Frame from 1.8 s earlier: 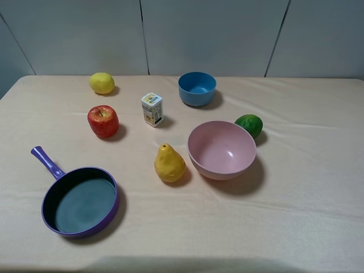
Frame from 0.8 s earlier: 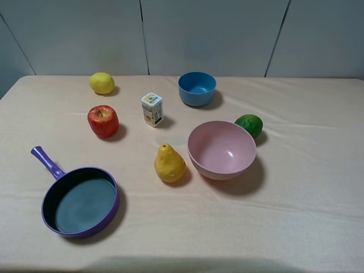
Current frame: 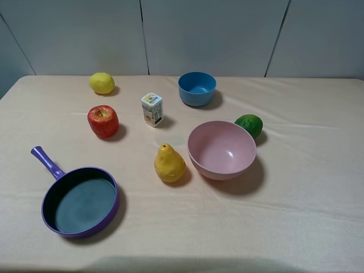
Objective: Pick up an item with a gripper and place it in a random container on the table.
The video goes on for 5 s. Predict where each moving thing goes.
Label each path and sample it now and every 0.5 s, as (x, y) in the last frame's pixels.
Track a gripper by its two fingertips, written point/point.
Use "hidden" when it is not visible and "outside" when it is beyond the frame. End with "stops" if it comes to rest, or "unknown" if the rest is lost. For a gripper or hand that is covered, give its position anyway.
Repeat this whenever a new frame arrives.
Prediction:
black robot gripper: outside outside (347, 72)/(363, 75) (328, 74)/(363, 77) (289, 79)/(343, 83) (258, 81)/(310, 88) (241, 91)/(289, 97) (233, 108)/(277, 114) (230, 118)/(271, 125) (229, 124)/(268, 130) (228, 127)/(267, 134)

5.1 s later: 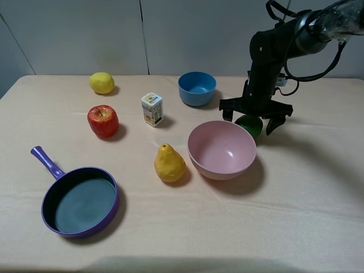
green lime: (249, 127) (250, 127) (251, 125) (254, 117) (258, 113) (256, 89) (241, 75) (216, 72) (199, 71) (200, 74) (201, 75)
black robot gripper: (228, 128)/(267, 135) (233, 128)/(264, 134) (235, 126)/(266, 131) (237, 120)/(270, 122) (239, 118)/(274, 119) (237, 95)/(272, 95) (222, 80)/(256, 82) (199, 76)/(231, 79) (184, 75)/(213, 77) (187, 77)/(213, 77) (188, 78)/(214, 77)

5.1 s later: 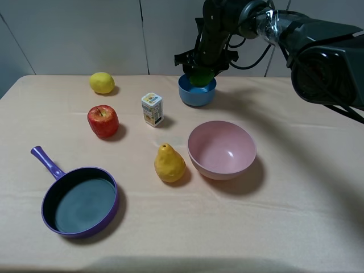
green lime: (201, 76) (196, 81) stops
black robot gripper: (188, 78)/(214, 77) (185, 79)/(216, 77) (185, 79)/(218, 77) (185, 74)/(219, 72) (184, 71)/(218, 67) (191, 69)/(228, 63) (203, 70)/(243, 61) (248, 96)/(286, 86) (300, 129)/(327, 120) (357, 159)/(363, 153) outside

